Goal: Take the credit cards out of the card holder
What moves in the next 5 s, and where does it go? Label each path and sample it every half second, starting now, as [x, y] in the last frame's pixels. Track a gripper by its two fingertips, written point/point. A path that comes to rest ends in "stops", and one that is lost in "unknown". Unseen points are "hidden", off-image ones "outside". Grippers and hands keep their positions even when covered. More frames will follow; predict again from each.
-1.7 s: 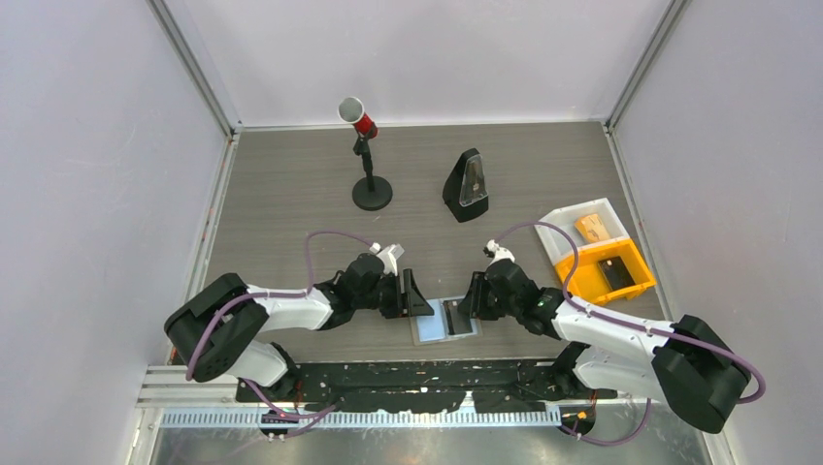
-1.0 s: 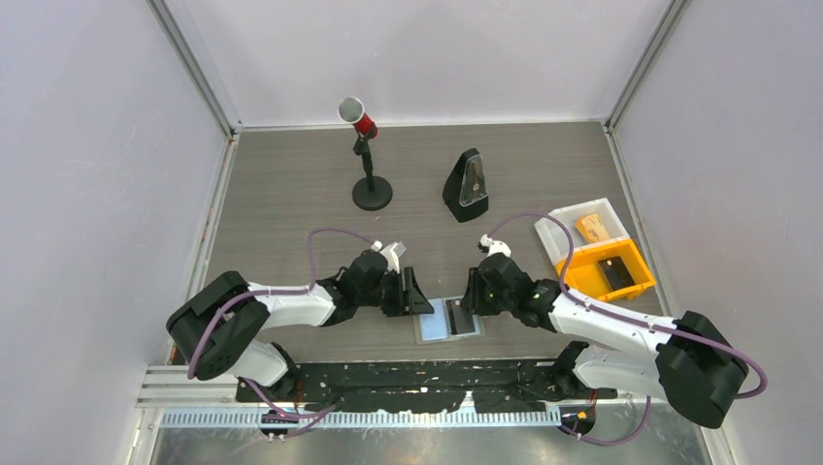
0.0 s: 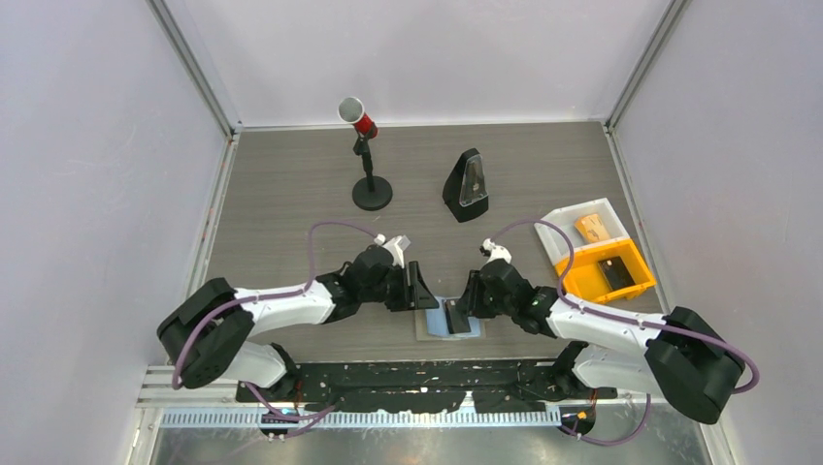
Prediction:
black credit card: [457, 316] [459, 317] [460, 317] [461, 317] [463, 317] [456, 314] [433, 299] [416, 285] [415, 283] [413, 282] [415, 290]
light blue card holder: [450, 319] [450, 319] [451, 319] [452, 319] [454, 320] [450, 316] [440, 307] [433, 303] stops
robot's left gripper: [425, 304]/[437, 302] [428, 301]/[441, 301] [445, 307]/[456, 306] [448, 309]/[458, 307] [453, 309]/[461, 307] [452, 308]/[453, 308] [423, 296]/[423, 295] [398, 273]/[398, 273] stops
robot's right gripper: [458, 306]/[465, 306] [462, 308]/[469, 308] [468, 308]/[475, 308] [468, 309]/[475, 309] [467, 308]/[474, 309] [466, 308]/[472, 308] [453, 293]/[462, 292] [433, 286]/[449, 281] [414, 280]/[425, 273] [413, 282]/[423, 276] [416, 283]/[416, 282]

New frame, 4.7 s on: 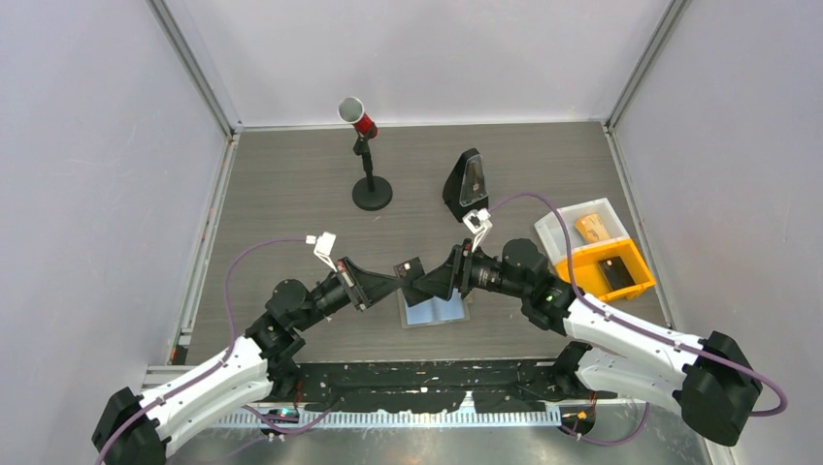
black credit card: [413, 281] [416, 297] [420, 314] [423, 320] [421, 298] [418, 278] [443, 246] [497, 227] [542, 241] [588, 255] [616, 264]
robot's left gripper: [401, 278]/[402, 278] [396, 283]/[401, 285] [393, 297]/[403, 303] [408, 312]/[409, 312] [407, 296]/[407, 296] [405, 275]/[405, 275] [389, 283]/[407, 283] [368, 292]/[395, 300] [354, 294]/[383, 307] [341, 290]/[371, 303] [342, 292]/[372, 304]
robot's right gripper: [414, 283]/[424, 277] [418, 292]/[418, 291] [424, 313]/[424, 312] [425, 319]/[425, 318] [428, 305]/[439, 293] [431, 282]/[433, 281] [447, 251]/[447, 251] [521, 223]/[521, 223] [568, 235]/[569, 235] [604, 244]/[605, 244] [619, 260]/[619, 261]

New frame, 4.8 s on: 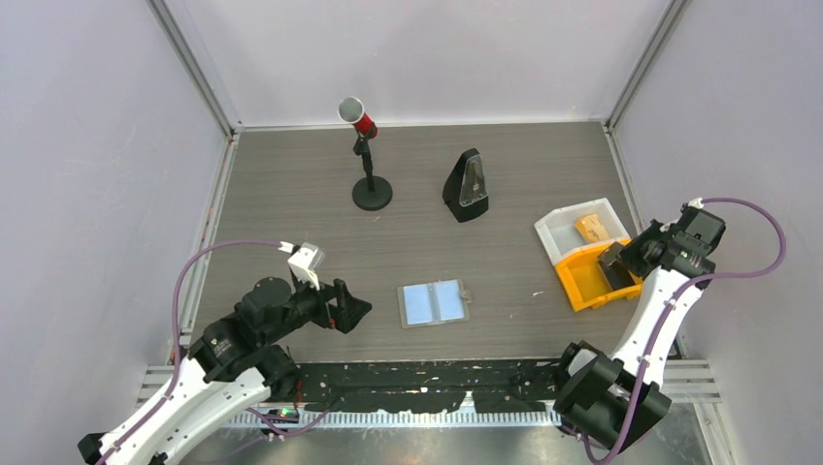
robot's right gripper: [617, 255]/[618, 256] [619, 264]/[620, 265] [619, 258]/[620, 259] [617, 258]/[618, 260] [617, 258]/[618, 259] [618, 256]/[619, 256] [619, 261]/[620, 262] [631, 268]/[634, 271] [649, 263]/[653, 267] [613, 251]/[618, 255] [610, 268]/[614, 272]

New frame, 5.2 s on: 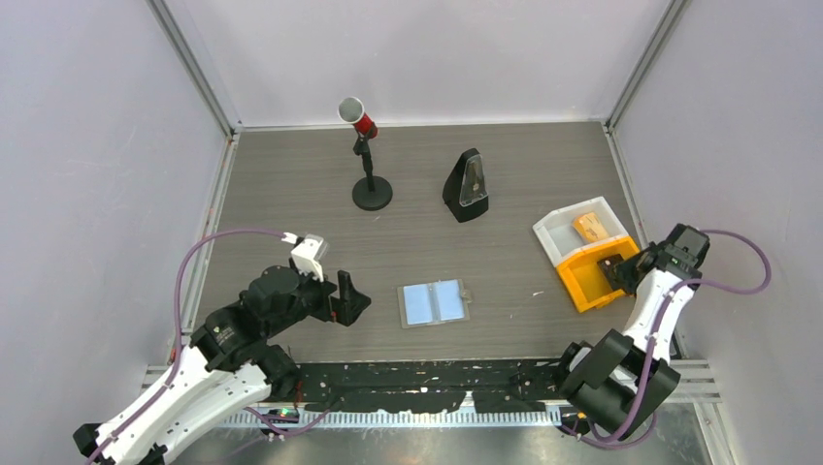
robot's right gripper: [611, 274]/[614, 279] [598, 274]/[600, 277] [598, 274]/[599, 277] [595, 269]/[596, 271] [599, 270]/[600, 271] [604, 269]/[605, 270] [606, 269]/[607, 271] [587, 236]/[590, 238] [498, 258]/[521, 260] [500, 263]/[533, 259] [500, 267]/[530, 262]

